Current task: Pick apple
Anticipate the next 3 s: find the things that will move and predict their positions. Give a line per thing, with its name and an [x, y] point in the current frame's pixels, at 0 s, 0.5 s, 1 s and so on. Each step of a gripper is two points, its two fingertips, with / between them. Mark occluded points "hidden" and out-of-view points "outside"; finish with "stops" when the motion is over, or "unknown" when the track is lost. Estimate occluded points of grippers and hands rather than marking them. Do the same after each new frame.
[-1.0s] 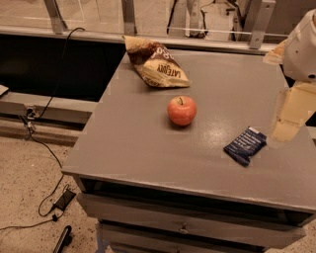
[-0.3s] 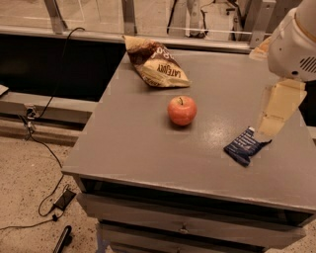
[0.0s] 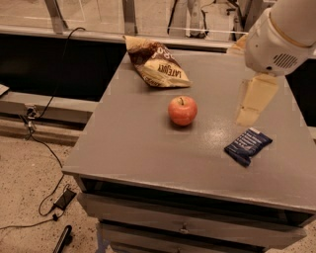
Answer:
red apple: [182, 111] [182, 111] [182, 111] [182, 111] [182, 111] [181, 102] [185, 88]
robot gripper: [242, 127]/[229, 51] [211, 129]/[202, 61] [194, 131]/[188, 71] [189, 130]/[186, 78] [184, 126]/[182, 91] [182, 116]/[181, 89] [187, 103]/[185, 75]

